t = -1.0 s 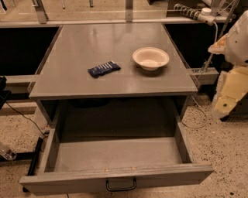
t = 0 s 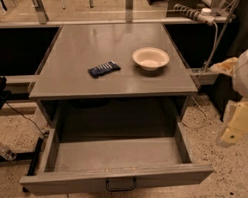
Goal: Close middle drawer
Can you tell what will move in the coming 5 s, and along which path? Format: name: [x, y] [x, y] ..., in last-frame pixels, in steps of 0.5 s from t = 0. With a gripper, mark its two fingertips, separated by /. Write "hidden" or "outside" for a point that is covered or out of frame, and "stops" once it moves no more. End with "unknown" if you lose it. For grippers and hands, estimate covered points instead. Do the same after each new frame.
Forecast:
robot gripper: [211, 68]/[220, 144] [205, 104]/[212, 156] [196, 145]/[200, 159] [195, 151]/[197, 156] [183, 166]/[185, 171] [172, 179]/[173, 184] [166, 179]/[167, 183] [161, 179]/[162, 183] [160, 178]/[161, 182] [160, 176]/[161, 183] [160, 171]/[161, 188]

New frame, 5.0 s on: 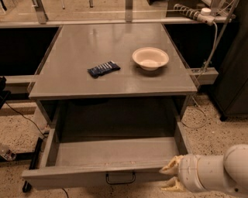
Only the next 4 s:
gray drawer with black handle: [117, 144] [117, 131] [116, 124] [116, 122] [116, 121] [116, 118] [115, 116] stops
robot gripper: [160, 171]/[161, 188] [161, 147]/[164, 189] [157, 137]/[155, 161] [160, 134]/[159, 141] [163, 130]/[163, 133] [163, 126]/[163, 129] [160, 123]/[160, 127] [162, 127]/[162, 130] [166, 118]/[161, 143]

